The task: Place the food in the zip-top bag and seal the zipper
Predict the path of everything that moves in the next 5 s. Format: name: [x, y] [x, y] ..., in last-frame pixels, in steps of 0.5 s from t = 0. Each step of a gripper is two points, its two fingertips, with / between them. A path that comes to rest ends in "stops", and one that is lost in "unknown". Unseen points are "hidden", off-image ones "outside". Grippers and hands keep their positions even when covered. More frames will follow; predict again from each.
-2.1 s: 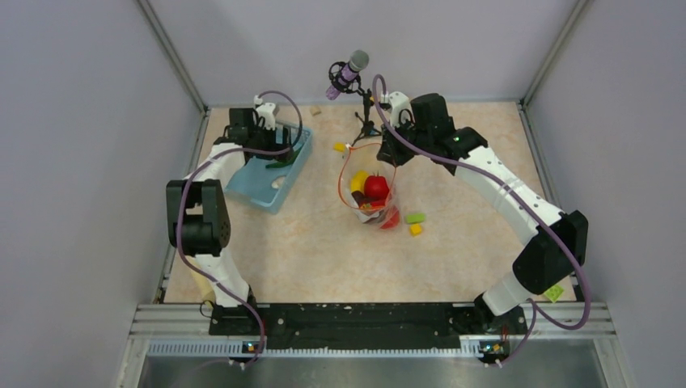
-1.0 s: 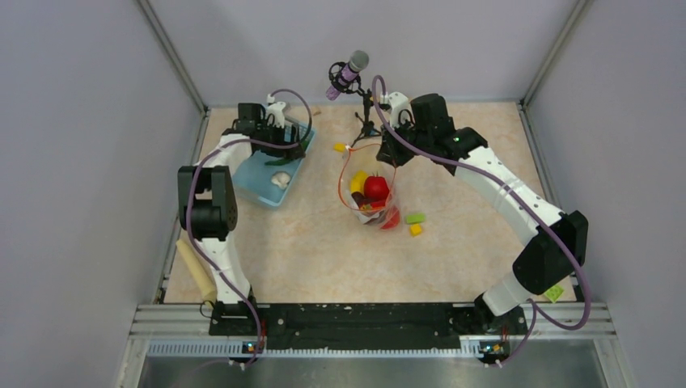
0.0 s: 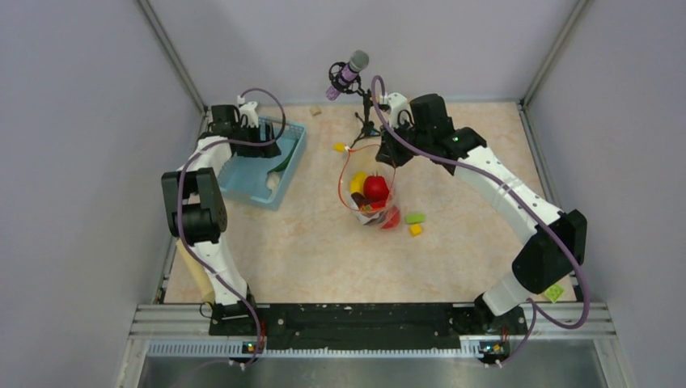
white garlic bulb: [273, 180] [272, 181] [272, 183] [272, 186] [271, 189] [270, 190] hidden [372, 145] [374, 168] [371, 189] [371, 189]
robot's left gripper: [259, 151]/[279, 151] [260, 173]/[280, 168] [267, 184]/[285, 179] [272, 186]/[281, 184] [278, 185]/[278, 185] [269, 175]/[269, 175] [310, 141]/[310, 141] [381, 154]/[381, 154] [365, 154]/[380, 166] [336, 136]/[365, 147] [261, 116]/[289, 116]

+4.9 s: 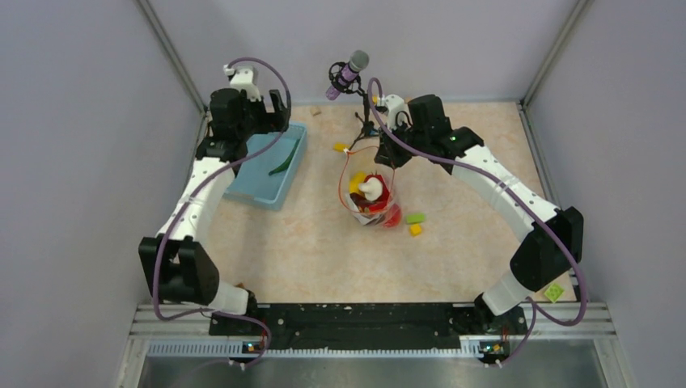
white garlic bulb: [371, 189] [371, 189] [371, 189] [370, 190] [370, 192] [370, 192] [370, 192] [370, 192] [370, 192] [368, 196] [364, 205]
green cucumber: [285, 160] [285, 160] [285, 160] [286, 161] [287, 163] [288, 162] [284, 161] [284, 160] [283, 138] [335, 155] [372, 199]
yellow toy fruit: [358, 182] [358, 182] [358, 182] [359, 183] [359, 183] [359, 183] [359, 183] [359, 183] [359, 183] [353, 192] [338, 211]
dark purple toy fruit: [360, 200] [360, 200] [360, 200] [361, 202] [361, 204] [361, 204] [361, 204] [361, 204] [361, 204] [362, 208] [358, 216]
robot's left gripper: [261, 112]/[291, 112] [264, 136]/[287, 137] [264, 145]/[285, 143] [270, 150]/[293, 150] [277, 151]/[300, 155] [282, 157]/[298, 161] [288, 158]/[294, 160] [285, 160]/[290, 161] [281, 139]/[287, 141] [331, 150]/[334, 157] [387, 207]/[385, 216]
robot's right gripper: [375, 160]/[375, 160] [375, 159]/[375, 159] [375, 159]/[375, 159] [375, 160]/[375, 160] [374, 159]/[374, 159] [374, 159]/[374, 159] [374, 159]/[374, 159] [374, 159]/[374, 159] [374, 159]/[374, 159] [369, 160]/[369, 160] [360, 170]/[360, 170]

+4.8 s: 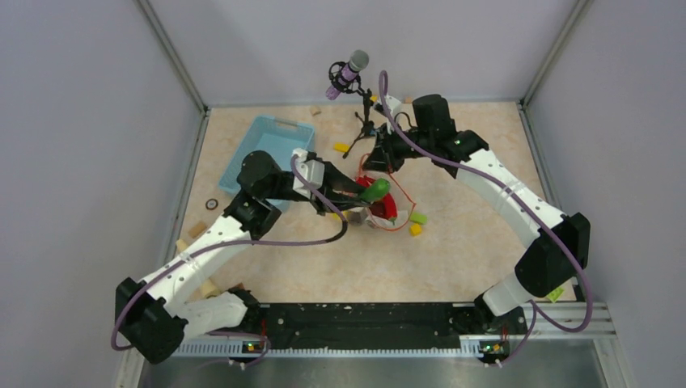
clear zip-top bag with orange zipper: [376, 198] [372, 200] [367, 203] [365, 203] [368, 204] [371, 205] [370, 212] [369, 221] [370, 226] [372, 222] [375, 222]
white garlic bulb: [364, 205] hidden hidden hidden [364, 210] [364, 211] [358, 219] [355, 226] [353, 231] stops
green cucumber: [368, 196] [382, 205] [387, 208] [375, 205] [369, 201] [367, 199] [360, 209] [361, 218] stops
red tomato: [368, 188] hidden hidden hidden [364, 193] [364, 194] [359, 203] [358, 210] stops
yellow toy fruit: [340, 211] [335, 210] [331, 211] hidden [340, 211] [340, 214] [340, 223] [341, 232] [343, 239] stops
dark purple toy fruit: [358, 215] [357, 218] [355, 222] [353, 223] [356, 223] [359, 222] [358, 229] [360, 236] [362, 240] stops
red toy fruit: [386, 207] [386, 211] [383, 215] [376, 218] [379, 214] [385, 211] [383, 216] stops
robot's left gripper: [373, 194]/[372, 202] [400, 196]/[398, 204] [379, 202]/[377, 209] [358, 191]/[358, 205] [357, 169]/[366, 204] [312, 196]/[339, 217] [314, 195]/[340, 212] [314, 203]/[340, 223] [331, 214]/[345, 230] [345, 223]/[345, 223] [345, 222]/[345, 222]
robot's right gripper: [362, 167]/[362, 167] [360, 171]/[360, 171] [360, 171]/[360, 171] [360, 171]/[360, 171] [361, 174]/[361, 174] [362, 173]/[362, 173] [352, 188]/[352, 188] [354, 200]/[354, 200] [354, 206]/[354, 206] [355, 198]/[355, 196] [366, 200]/[372, 176]

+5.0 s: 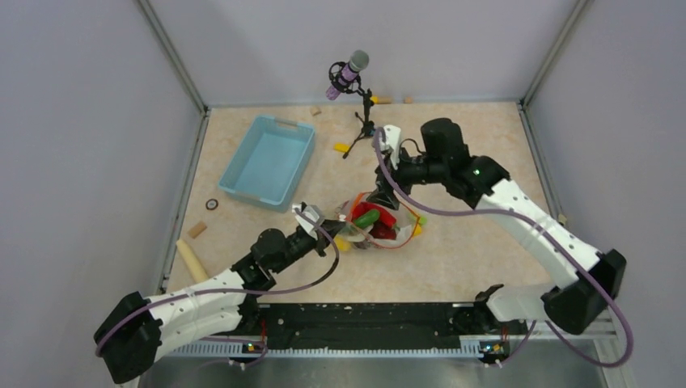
clear zip-top bag with orange zipper: [375, 222] [368, 206] [374, 207] [369, 204] [364, 205] [358, 211] [359, 213] [361, 217] stops
white garlic bulb: [355, 233] [349, 220] [355, 221] [357, 219] [358, 220] [357, 225] [357, 227] hidden hidden hidden hidden
green cucumber: [362, 222] [360, 204] [354, 210] [351, 217] [348, 225] [344, 234] [343, 236] [348, 234] [350, 237] [348, 239] [346, 242]
red tomato: [362, 212] [355, 199] [350, 200] [346, 203] [343, 208] [339, 215] [339, 215] [341, 217] stops
dark purple toy fruit: [362, 241] [357, 229] [362, 227] [364, 226] [366, 228] [367, 236] [367, 238] [367, 240] stops
red toy fruit: [385, 220] [377, 203] [386, 204] hidden hidden hidden hidden [363, 210] stops
robot's left gripper: [345, 222]/[345, 222] [338, 202]/[338, 202] [343, 204]/[343, 204] [348, 207]/[348, 207] [335, 198]/[355, 215] [337, 201]/[353, 218] [340, 205]/[351, 218] [349, 215]/[349, 215] [354, 225]/[354, 225] stops
robot's right gripper: [367, 199]/[374, 174] [365, 214]/[366, 185] [350, 216]/[349, 195] [351, 205]/[351, 205] [350, 208]/[350, 208] [351, 211]/[351, 211] [350, 213]/[350, 213] [355, 217]/[354, 206] [371, 242]/[363, 211] [362, 253]/[352, 227] [356, 246]/[350, 231]

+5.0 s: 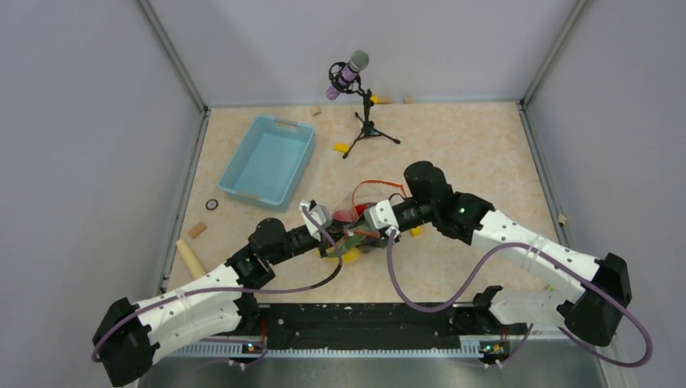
clear zip-top bag with orange zipper: [361, 222] [361, 222] [356, 230] [353, 234] [350, 233] [346, 232] [338, 230] [331, 227] [324, 223] [320, 221] [316, 219]
green cucumber: [346, 242] [346, 244] [342, 254] [339, 255] [337, 251] [335, 246] [325, 237] [317, 232] [310, 228] [306, 226] [300, 225]
red tomato: [344, 219] [344, 219] [339, 229] [337, 235] [336, 234] [333, 231] [325, 225] [321, 221] [316, 219] [312, 216] [306, 215]
yellow toy fruit: [348, 254] [348, 254] [341, 262] [340, 266] [336, 264] [332, 261] [318, 253] [309, 247] [306, 244] [303, 242] [298, 240]
dark purple toy fruit: [367, 244] [368, 244] [362, 252] [360, 254] [358, 253] [354, 250] [340, 250] [329, 247] [324, 244] [321, 241] [315, 239]
red toy fruit: [363, 212] hidden hidden hidden hidden hidden hidden [343, 222] [340, 219] [337, 216] [332, 214]
robot's left gripper: [355, 225]/[355, 225] [356, 227]/[356, 227] [346, 237]/[346, 237] [338, 235]/[338, 235] [333, 231]/[333, 231] [326, 222]/[326, 222] [315, 213]/[315, 213] [304, 206]/[304, 206] [296, 202]/[296, 202] [290, 199]/[290, 199] [281, 200]/[281, 200]
robot's right gripper: [355, 245]/[350, 230] [349, 234]/[349, 233] [347, 228]/[347, 227] [348, 225]/[348, 224] [350, 220]/[350, 220] [351, 216]/[351, 216] [354, 211]/[354, 210] [355, 208]/[355, 207] [356, 206]/[356, 206] [358, 204]/[358, 203] [361, 200]/[361, 199]

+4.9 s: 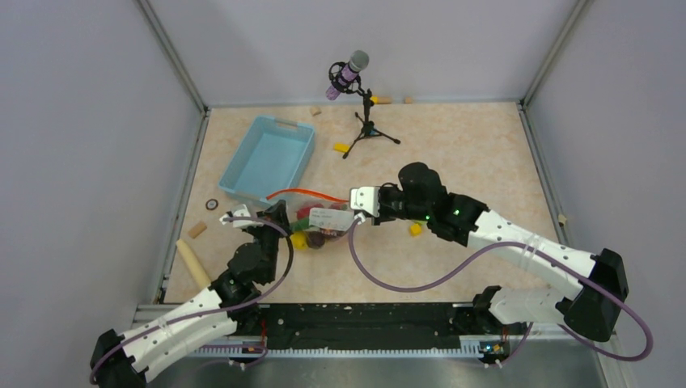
clear zip-top bag with orange zipper: [316, 219] [312, 218] [312, 218] [335, 228] [337, 227] [332, 221] [333, 220] [336, 211] [387, 166] [440, 147] [455, 148]
green cucumber: [300, 225] [296, 225] [296, 225] [320, 226] [320, 226] [316, 225] [317, 223] [322, 217] [372, 161] [433, 132] [456, 131]
red tomato: [307, 215] [302, 214] [302, 214] [316, 216] [316, 217] [313, 213] [313, 212] [317, 209] [378, 161] hidden hidden
yellow toy fruit: [299, 240] [295, 241] [295, 241] [309, 238] [309, 238] [305, 239] [304, 240] [307, 237] [361, 177] [412, 140] [429, 132]
dark purple toy fruit: [315, 239] [311, 239] [311, 239] [323, 244] [324, 243] [322, 240] [322, 242] [326, 236] [372, 184] [428, 147] [448, 139]
red toy fruit: [332, 214] [329, 212] [329, 212] [344, 226] [345, 225] [338, 218] [341, 222] [344, 223] [396, 190] [432, 170] [439, 164]
robot's left gripper: [282, 200]/[282, 200] [275, 201]/[275, 201] [276, 201]/[276, 201] [309, 207]/[309, 207] [307, 205]/[307, 205] [303, 201]/[303, 201] [302, 201]/[302, 201] [296, 198]/[310, 200] [288, 195]/[318, 198] [286, 193]/[317, 195] [281, 193]/[313, 193]
robot's right gripper: [360, 200]/[360, 200] [363, 198]/[363, 198] [364, 198]/[364, 197] [352, 215]/[352, 190] [338, 211]/[340, 190] [338, 202]/[343, 179] [334, 210]/[336, 195] [332, 201]/[332, 201] [390, 149]/[390, 149] [461, 130]/[461, 130] [480, 136]/[504, 146]

